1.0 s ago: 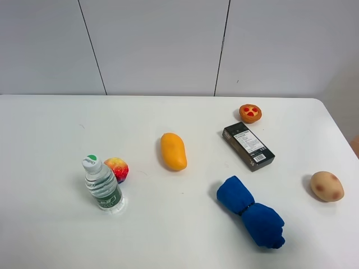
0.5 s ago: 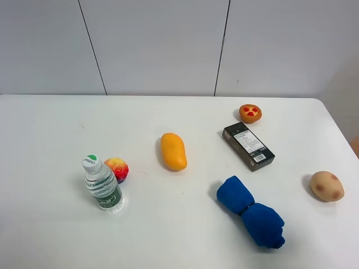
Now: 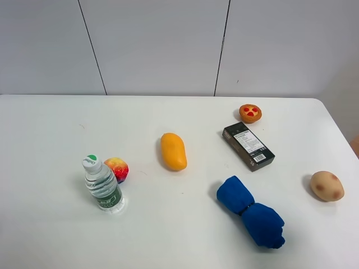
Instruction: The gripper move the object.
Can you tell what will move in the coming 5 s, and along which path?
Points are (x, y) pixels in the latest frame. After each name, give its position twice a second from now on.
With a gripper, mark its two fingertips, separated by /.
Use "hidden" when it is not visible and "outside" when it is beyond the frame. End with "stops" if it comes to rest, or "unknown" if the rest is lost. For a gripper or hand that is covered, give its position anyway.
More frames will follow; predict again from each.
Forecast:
tan potato with brown spots: (327, 186) (327, 186) (327, 186) (327, 186) (327, 186) (327, 167) (316, 117) (206, 110) (144, 123) (144, 141) (137, 151)
black robot gripper: outside outside (333, 155)/(358, 164) (318, 166)/(358, 174) (304, 182)/(349, 189) (319, 158)/(321, 170) (310, 108)/(311, 119) (198, 104)/(205, 112) (136, 118)/(143, 126) (135, 135)/(143, 144) (127, 150)/(158, 141)

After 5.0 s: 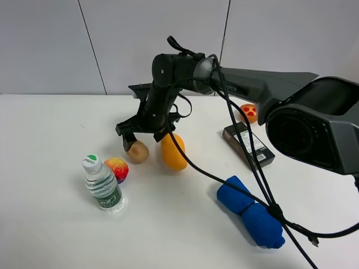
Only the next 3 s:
black robot gripper: (127, 150)/(158, 141) (146, 65)/(185, 56) outside outside outside outside outside

